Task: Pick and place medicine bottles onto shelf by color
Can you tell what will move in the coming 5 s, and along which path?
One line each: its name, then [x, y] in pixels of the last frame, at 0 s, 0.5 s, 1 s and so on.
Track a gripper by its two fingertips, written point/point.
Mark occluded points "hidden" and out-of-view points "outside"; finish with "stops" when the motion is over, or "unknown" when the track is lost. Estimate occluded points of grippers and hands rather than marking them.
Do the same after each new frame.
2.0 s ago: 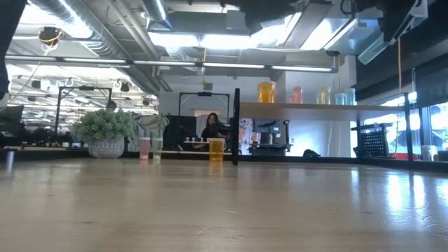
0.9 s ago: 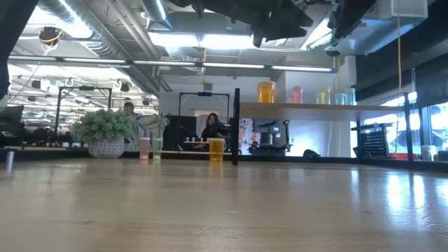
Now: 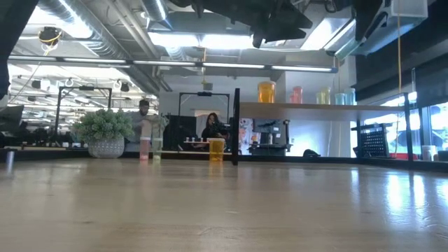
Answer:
tall blue medicine bottle: [349, 48] [369, 46] [378, 57] [362, 54] [358, 54] [350, 57] [331, 62] [316, 61] [310, 58] [307, 57] [305, 56]
robot's left gripper: [305, 35]/[311, 27] [301, 40]/[307, 32] [300, 40]/[305, 32] [300, 40]/[305, 32] [301, 41]/[306, 33] [311, 42]/[317, 34] [311, 48]/[317, 41] [310, 56]/[316, 50] [307, 62]/[313, 56] stops
robot's right gripper: [359, 40]/[360, 45] [381, 28]/[383, 34] [385, 49]/[388, 55] [368, 47]/[369, 53] [369, 47]/[368, 53] [366, 48]/[364, 53] [346, 58]/[342, 63] [330, 57]/[327, 61] [322, 52]/[318, 57] stops

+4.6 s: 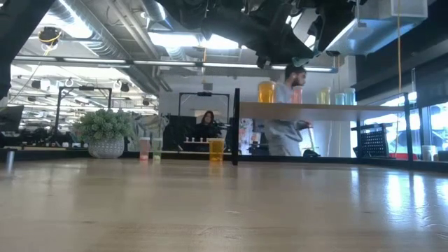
tall blue medicine bottle: [306, 57] [304, 56] [303, 55] [303, 53] [308, 36] [307, 18] [306, 8] stops
robot's left gripper: [308, 61]/[312, 57] [309, 60]/[312, 58] [309, 60]/[312, 58] [306, 62]/[309, 60] [310, 44]/[312, 40] [309, 18]/[310, 13] [311, 8]/[310, 2] [310, 2]/outside [308, 5]/outside stops
robot's right gripper: [321, 51]/[317, 55] [320, 51]/[317, 56] [316, 49]/[312, 55] [317, 45]/[311, 53] [327, 15]/[320, 25] outside/[327, 4] outside outside/[306, 4] outside/[303, 3] stops

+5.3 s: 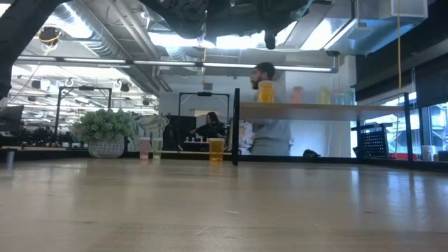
tall blue medicine bottle: [303, 8] [303, 9] [303, 11] [304, 13] [312, 18] [332, 39] [363, 59] [364, 72] [361, 83] [359, 89] [360, 92]
robot's left gripper: [307, 7]/[306, 1] [307, 10]/[307, 2] [308, 15]/[308, 3] [304, 20]/[305, 8] [302, 21]/[301, 9] [298, 25]/[297, 14] [297, 23]/[297, 13] [297, 19]/[296, 8] [280, 31]/[284, 24] [270, 24]/[274, 19] [270, 24]/[274, 19]
robot's right gripper: outside/[303, 0] outside/[304, 1] outside/[305, 2] outside/[305, 4] [316, 5]/[311, 10] [334, 27]/[332, 32] [366, 48]/[368, 52] [362, 67]/[366, 69] [358, 75]/[363, 77] [356, 81]/[361, 82] [356, 88]/[361, 90]

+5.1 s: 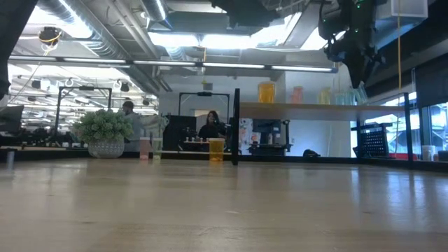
tall blue medicine bottle: [361, 93] [359, 91] [357, 90] [358, 90] [357, 94] [356, 92] [349, 80] [354, 85] [358, 93] stops
robot's right gripper: [356, 88]/[361, 90] [355, 85]/[360, 87] [352, 85]/[357, 87] [353, 85]/[358, 87] [350, 90]/[355, 92] [351, 90]/[355, 91] [343, 75]/[349, 75] [350, 78]/[357, 79] [354, 90]/[361, 90] stops

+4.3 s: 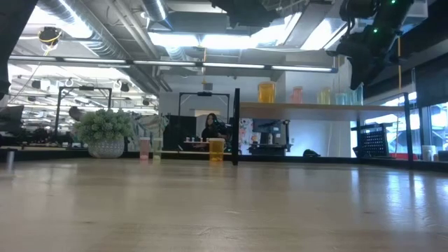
robot's left gripper: [270, 24]/[273, 20] [270, 24]/[273, 20] [270, 24]/[273, 20] [270, 24]/[273, 20] [270, 24]/[274, 20] [265, 26]/[268, 21] [224, 38]/[229, 33] [184, 60]/[191, 57] [167, 84]/[174, 82] [165, 108]/[172, 107] [161, 114]/[168, 114]
robot's right gripper: [353, 89]/[360, 90] [353, 89]/[359, 90] [352, 89]/[359, 90] [351, 89]/[361, 90] [346, 80]/[357, 82] [346, 55]/[356, 59] [322, 11]/[324, 18] outside outside [297, 11]/[297, 21] [293, 26]/[293, 35]

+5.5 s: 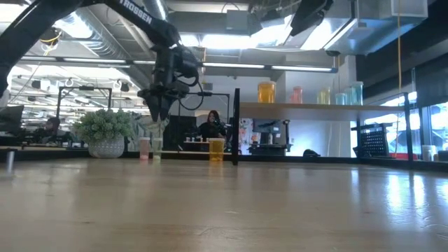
pale green medicine bottle: [158, 148] [158, 148] [158, 148] [158, 148] [158, 148] [158, 148] [158, 148] [157, 144] [173, 116] [204, 76] [223, 52]
robot's left gripper: [155, 119]/[162, 119] [157, 129]/[164, 128] [157, 133]/[163, 134] [158, 133]/[164, 134] [152, 138]/[158, 139] [155, 139]/[161, 140] [156, 139]/[160, 140] [156, 136]/[160, 136] [171, 109]/[174, 109] [199, 71]/[202, 69] [217, 45]/[220, 42]
robot's right gripper: [292, 27]/[292, 35] [291, 27]/[291, 35] [291, 27]/[291, 35] [291, 27]/[291, 35] [291, 27]/[291, 35] [291, 27]/[291, 35] [291, 27]/[291, 35] [291, 27]/[291, 35] [291, 26]/[291, 35] [282, 21]/[283, 29] [263, 21]/[264, 29]

